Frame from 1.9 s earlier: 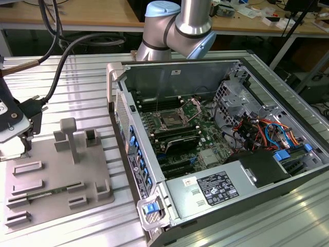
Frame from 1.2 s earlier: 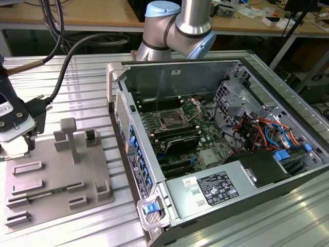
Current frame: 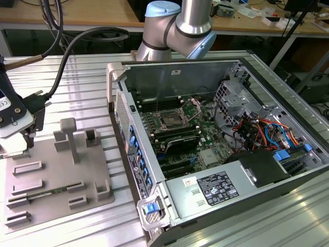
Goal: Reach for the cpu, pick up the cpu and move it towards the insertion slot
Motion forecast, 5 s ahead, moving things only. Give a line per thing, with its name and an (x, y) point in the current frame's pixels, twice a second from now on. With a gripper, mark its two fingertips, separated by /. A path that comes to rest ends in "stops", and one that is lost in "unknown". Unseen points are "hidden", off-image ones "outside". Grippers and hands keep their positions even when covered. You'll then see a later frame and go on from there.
square silver CPU: (13, 146) (16, 145) (18, 144) (21, 144) (19, 142) (18, 140) (17, 138) (16, 136) (16, 135) (15, 134) (17, 133)
gripper: (32, 147)/(4, 153) (33, 146)/(5, 152) (37, 146)/(9, 152) (39, 145)/(12, 151) (38, 143)/(10, 149) (37, 141)/(9, 147) (37, 140)/(8, 146) (36, 138)/(7, 144) (36, 137)/(6, 143) (35, 136)/(5, 142) (35, 135)/(5, 141)

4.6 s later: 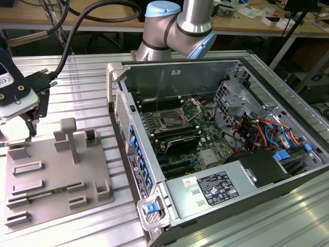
square silver CPU: (15, 133) (18, 133) (21, 132) (24, 131) (26, 130) (27, 129) (26, 128) (26, 128) (27, 128) (29, 127) (32, 127)
gripper: (35, 136)/(5, 142) (35, 135)/(5, 141) (39, 134)/(10, 140) (43, 133)/(14, 139) (46, 133)/(17, 139) (46, 132)/(17, 138) (45, 131)/(16, 137) (45, 131)/(16, 136) (46, 130)/(17, 136) (47, 130)/(18, 136) (50, 130)/(21, 135)

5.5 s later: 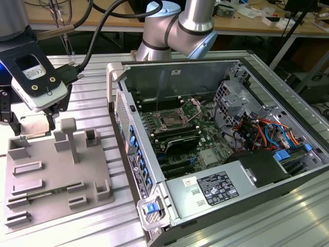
square silver CPU: (34, 126) (34, 126) (34, 125) (35, 125) (37, 124) (40, 124) (43, 124) (44, 123) (46, 123) (49, 123) (49, 122)
gripper: (53, 129)/(24, 135) (53, 129)/(24, 135) (53, 128)/(24, 133) (53, 128)/(24, 133) (54, 127)/(26, 133) (58, 127)/(29, 132) (60, 126)/(32, 132) (61, 126)/(33, 132) (63, 126)/(35, 131) (66, 126)/(39, 131) (66, 123)/(37, 128)

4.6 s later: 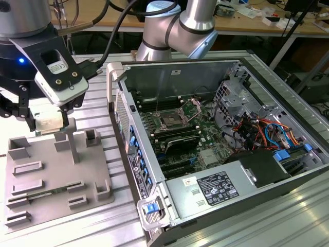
square silver CPU: (49, 123) (49, 122) (48, 120) (48, 118) (48, 116) (48, 114) (48, 112) (49, 110) (51, 108) (52, 107) (56, 106)
gripper: (66, 126)/(39, 131) (65, 123)/(37, 128) (65, 122)/(37, 127) (66, 122)/(37, 127) (68, 121)/(40, 126) (68, 119)/(39, 124) (67, 116)/(38, 121) (66, 113)/(36, 117) (66, 111)/(36, 116) (69, 111)/(39, 115) (73, 110)/(43, 114)

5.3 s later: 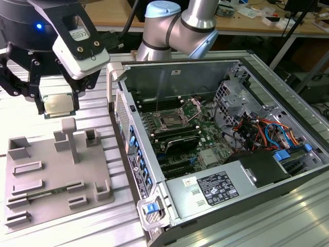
square silver CPU: (59, 105) (63, 105) (67, 104) (70, 104) (70, 104) (72, 104) (73, 104) (76, 103) (79, 103) (82, 103) (86, 103)
gripper: (75, 110)/(46, 114) (79, 109)/(50, 113) (83, 109)/(55, 113) (86, 108)/(58, 112) (86, 108)/(58, 112) (87, 108)/(59, 112) (88, 108)/(60, 112) (91, 108)/(63, 111) (95, 107)/(68, 111) (98, 107)/(71, 110) (101, 107)/(74, 110)

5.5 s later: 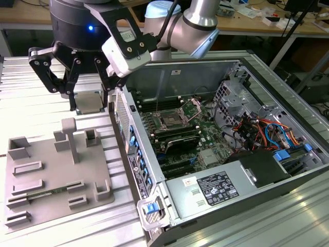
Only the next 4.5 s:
square silver CPU: (89, 103) (91, 103) (93, 102) (95, 102) (96, 102) (98, 102) (101, 102) (102, 102) (104, 102) (105, 102)
gripper: (102, 107)/(76, 110) (104, 107)/(78, 110) (106, 106)/(80, 110) (108, 106)/(82, 110) (109, 106)/(83, 109) (111, 106)/(85, 109) (113, 106)/(87, 109) (115, 105)/(89, 109) (116, 105)/(91, 109) (117, 105)/(93, 108)

